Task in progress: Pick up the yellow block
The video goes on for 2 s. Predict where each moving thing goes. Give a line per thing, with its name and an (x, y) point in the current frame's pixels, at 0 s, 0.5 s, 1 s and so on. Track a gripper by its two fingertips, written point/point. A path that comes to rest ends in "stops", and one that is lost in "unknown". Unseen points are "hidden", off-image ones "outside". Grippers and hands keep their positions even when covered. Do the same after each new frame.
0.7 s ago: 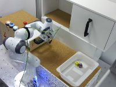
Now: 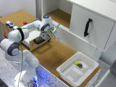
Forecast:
gripper: (56, 38)/(52, 34) (62, 44)/(60, 40) (71, 53)/(70, 49) (76, 61)/(76, 56) (76, 62)/(78, 57)

